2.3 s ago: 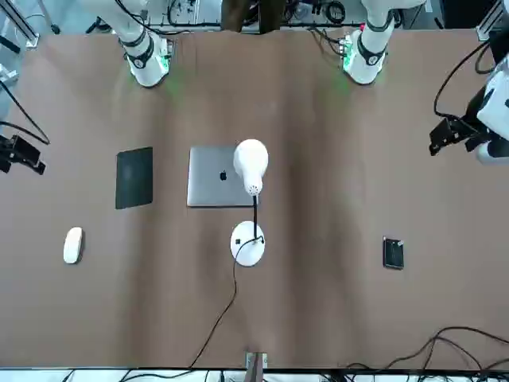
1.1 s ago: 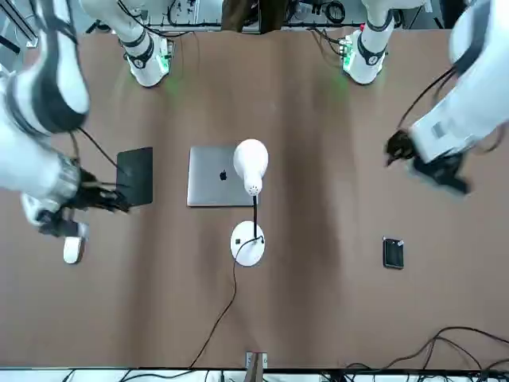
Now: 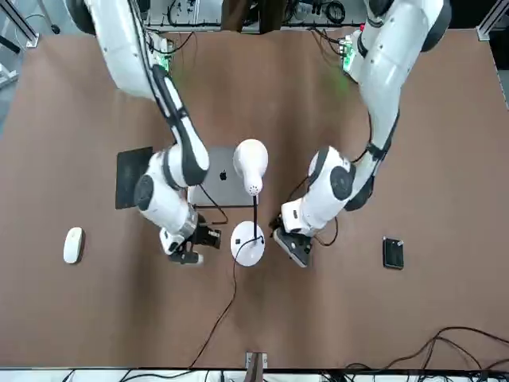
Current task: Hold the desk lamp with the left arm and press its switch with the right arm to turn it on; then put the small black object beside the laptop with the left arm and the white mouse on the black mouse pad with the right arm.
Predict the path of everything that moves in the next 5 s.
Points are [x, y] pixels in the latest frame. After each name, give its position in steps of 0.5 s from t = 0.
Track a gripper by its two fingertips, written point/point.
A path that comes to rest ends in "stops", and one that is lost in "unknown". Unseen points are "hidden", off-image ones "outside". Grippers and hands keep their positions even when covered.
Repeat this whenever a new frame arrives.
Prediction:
left gripper: [218, 247]/[220, 240] [230, 243]/[231, 237] [239, 242]/[240, 237] [239, 244]/[240, 239] [235, 246]/[236, 241] [234, 247]/[235, 243] [234, 248]/[235, 243] [235, 248]/[237, 244] stops
right gripper: [271, 238]/[270, 224] [263, 240]/[257, 222] [262, 238]/[254, 224] [258, 236]/[251, 226] [257, 234]/[252, 227] stops

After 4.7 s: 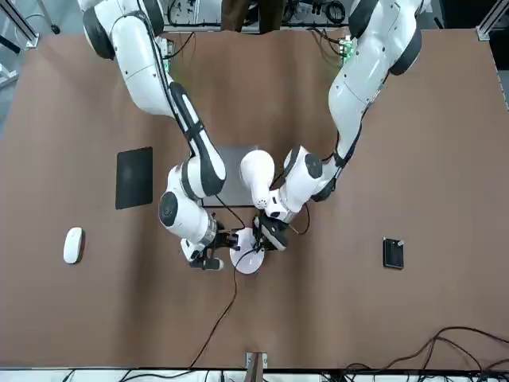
left gripper: [236, 247]/[238, 243] [239, 247]/[241, 242] [239, 247]/[241, 242] [239, 247]/[241, 242] [246, 242]/[247, 237] [216, 247]/[218, 241] [155, 261]/[157, 254] [80, 256]/[81, 249] [61, 243]/[63, 235] [65, 247]/[75, 239] [70, 249]/[87, 242]
right gripper: [261, 235]/[255, 228] [261, 235]/[255, 228] [261, 235]/[255, 228] [261, 235]/[255, 228] [261, 235]/[255, 228] [260, 236]/[252, 226] [262, 238]/[252, 222] [278, 231]/[279, 216] [311, 233]/[310, 219] [346, 239]/[345, 225] [374, 246]/[372, 232]

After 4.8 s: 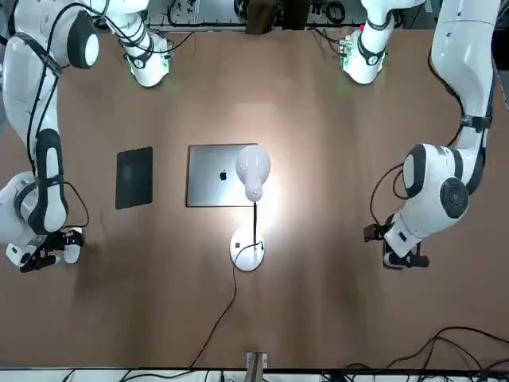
white computer mouse: [73, 245] [84, 246] [101, 247] [114, 236] [119, 205] [121, 184] [122, 178] [124, 178] [126, 179] stops
small black rectangular object: [393, 253] [393, 253] [393, 253] [393, 253] [392, 253] [392, 252] [389, 253] [353, 230] [312, 200] [287, 181] [283, 179]
left gripper: [67, 249]/[83, 241] [76, 250]/[93, 243] [93, 250]/[111, 243] [105, 238]/[124, 231] [110, 206]/[128, 199] [113, 183]/[130, 177] [114, 178]/[131, 173] [115, 178]/[133, 173] [116, 181]/[133, 175] [97, 170]/[105, 159] [48, 145]/[46, 125]
right gripper: [367, 242]/[366, 229] [385, 251]/[380, 236] [388, 257]/[384, 239] [389, 261]/[385, 241] [387, 261]/[384, 243] [386, 260]/[383, 244] [383, 261]/[380, 245] [347, 237]/[343, 221] [306, 208]/[301, 193] [281, 189]/[277, 174] [278, 187]/[275, 171]

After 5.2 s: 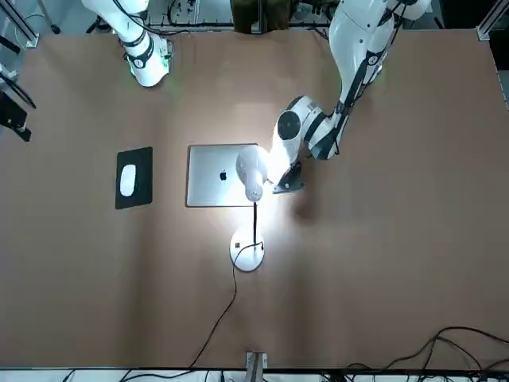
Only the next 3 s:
left gripper: [27, 141]/[25, 119] [19, 148]/[17, 126] [27, 161]/[26, 140] [39, 176]/[39, 156] [52, 192]/[52, 173] [50, 189]/[51, 170] [49, 186]/[50, 168]
right gripper: [278, 187]/[275, 171] [278, 192]/[272, 177] [306, 179]/[301, 163] [342, 161]/[339, 143] [378, 143]/[376, 124] [390, 145]/[389, 125] [399, 146]/[398, 127]

